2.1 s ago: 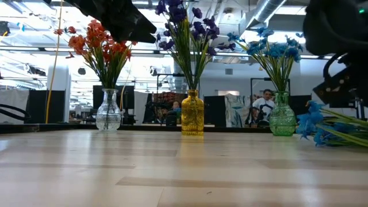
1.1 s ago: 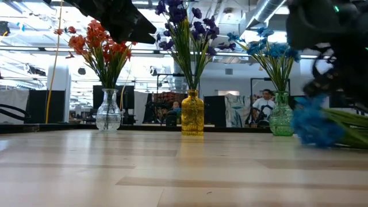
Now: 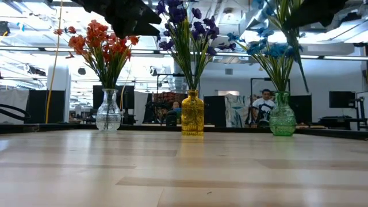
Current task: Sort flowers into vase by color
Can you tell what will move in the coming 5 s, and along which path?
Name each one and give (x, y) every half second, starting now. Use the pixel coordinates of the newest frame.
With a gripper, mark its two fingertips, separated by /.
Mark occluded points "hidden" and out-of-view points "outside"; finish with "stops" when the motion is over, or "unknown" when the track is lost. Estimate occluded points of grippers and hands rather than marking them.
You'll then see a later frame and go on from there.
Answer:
blue flower bunch: (288, 23) (293, 16) (300, 14) (297, 19) (294, 23) (290, 31) (286, 39) (285, 47) (290, 56) (293, 61) (296, 60)
green glass vase: (282, 116) (282, 116) (282, 116) (282, 116) (282, 116) (282, 116) (282, 116) (285, 116) (293, 116) (298, 116) (298, 116)
robot's left gripper: (159, 33)/(160, 22) (159, 32)/(162, 21) (159, 32)/(163, 23) (159, 35)/(164, 26) (160, 34)/(164, 26) (160, 36)/(165, 28) stops
robot's right gripper: (284, 27)/(284, 28) (291, 14)/(291, 14) (298, 15)/(298, 15) (297, 26)/(298, 26) (292, 28)/(293, 28) (283, 31)/(284, 32) (279, 42)/(280, 42) (281, 53)/(282, 53) (286, 64)/(287, 63) (290, 72)/(292, 72) (287, 69)/(293, 69)

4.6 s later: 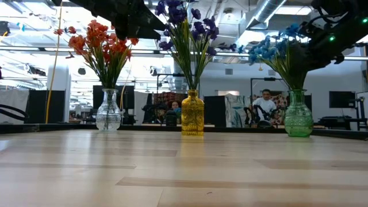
robot's left gripper: (160, 37)/(165, 29) (160, 36)/(165, 29) (160, 36)/(165, 29) (158, 29)/(162, 21) (135, 3)/outside (123, 17)/(123, 15) (106, 23)/(106, 23) (98, 33)/(98, 33) (98, 42)/(98, 42) (100, 47)/(100, 47) (101, 60)/(101, 60)
robot's right gripper: (290, 72)/(292, 72) (286, 67)/(293, 68) (294, 66)/(302, 67) (305, 44)/(310, 50) (315, 23)/(314, 30) (300, 36)/(299, 38) (292, 38)/(291, 39) (291, 50)/(291, 51) (291, 53)/(291, 53) (285, 55)/(285, 56) (285, 57)/(285, 58)

